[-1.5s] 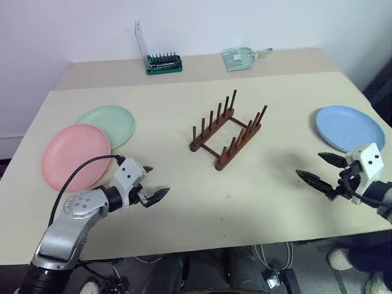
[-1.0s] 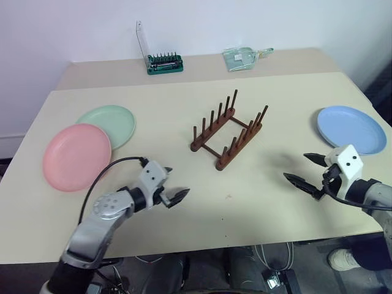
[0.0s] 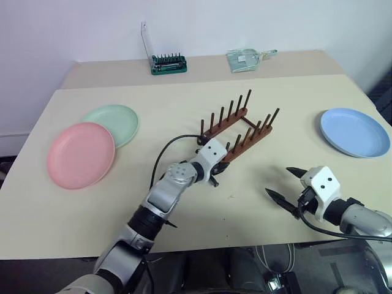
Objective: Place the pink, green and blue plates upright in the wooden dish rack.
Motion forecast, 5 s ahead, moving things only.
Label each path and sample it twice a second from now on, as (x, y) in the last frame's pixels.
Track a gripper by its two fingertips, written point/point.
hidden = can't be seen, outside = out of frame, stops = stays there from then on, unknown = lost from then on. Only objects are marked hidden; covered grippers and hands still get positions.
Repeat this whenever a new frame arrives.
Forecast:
wooden dish rack: (236, 130) (245, 137) (254, 144) (258, 143) (256, 130) (252, 129) (255, 129) (256, 130) (256, 130) (253, 129) (253, 129)
pink plate: (81, 155) (81, 155) (81, 155) (81, 155) (81, 155) (76, 157) (79, 155) (98, 140) (135, 113) (209, 91) (211, 96)
green plate: (108, 127) (108, 127) (108, 127) (108, 127) (108, 127) (103, 129) (105, 127) (107, 126) (107, 126) (102, 127) (98, 128)
left gripper: (221, 154)/(230, 163) (214, 160)/(221, 170) (207, 167)/(211, 178) (224, 165)/(228, 176) (223, 151)/(228, 161) (97, 103)/(125, 105) (54, 156)/(60, 159) (77, 151)/(81, 152) (98, 116)/(101, 118) (167, 81)/(170, 83) (141, 44)/(148, 39)
right gripper: (286, 168)/(265, 188) (288, 174)/(276, 186) (290, 180)/(286, 185) (282, 167)/(281, 170) (284, 152)/(282, 154) (260, 151)/(244, 173) (243, 151)/(231, 174) (236, 146)/(224, 172) (227, 123)/(214, 156) (197, 116)/(197, 140) (204, 129)/(206, 135)

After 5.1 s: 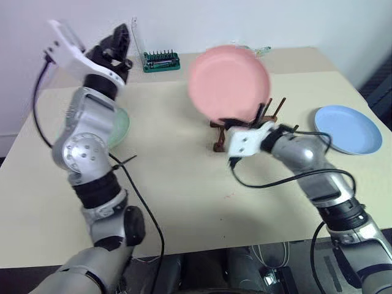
pink plate: (229, 86) (262, 84) (290, 85) (293, 98) (296, 106) (298, 108) (298, 108) (294, 106) stops
green plate: (98, 128) (98, 128) (98, 128) (98, 128) (100, 127) (104, 126) (133, 117) (195, 88) (215, 72) (242, 53) (268, 62)
left gripper: (118, 28)/(126, 24) (158, 95)/(167, 99) (190, 147)/(201, 159) (185, 143)/(202, 158) (155, 132)/(174, 144) (111, 137)/(121, 142) (102, 123)/(106, 124) (157, 81)/(160, 83) (138, 64)/(147, 60) (118, 80)/(135, 76) (175, 143)/(188, 154)
right gripper: (219, 119)/(221, 123) (259, 97)/(258, 99) (294, 77)/(291, 78) (310, 67)/(305, 67) (314, 71)/(298, 76) (248, 109)/(237, 126) (207, 125)/(199, 151) (205, 110)/(202, 135) (210, 109)/(211, 119) (240, 83)/(239, 87) (270, 70)/(267, 71)

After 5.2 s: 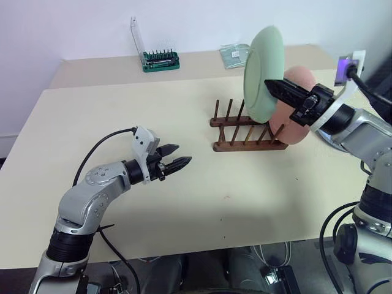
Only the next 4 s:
green plate: (264, 75) (262, 100) (260, 104) (260, 106) (259, 105) (261, 106) stops
blue plate: (347, 128) (347, 128) (345, 127) (350, 123) (374, 59) (293, 34) (230, 66) (230, 100) (232, 107)
left gripper: (179, 146)/(192, 157) (181, 146)/(194, 158) (189, 154)/(202, 167) (193, 157)/(205, 171) (191, 158)/(203, 171) (190, 157)/(202, 171) (189, 157)/(202, 171) (189, 158)/(202, 171) (186, 154)/(199, 167)
right gripper: (268, 80)/(265, 81) (279, 78)/(262, 85) (324, 118)/(307, 130) (333, 137)/(324, 146) (345, 85)/(340, 89) (284, 44)/(279, 46) (234, 59)/(230, 59) (231, 78)/(226, 78) (269, 69)/(254, 85)

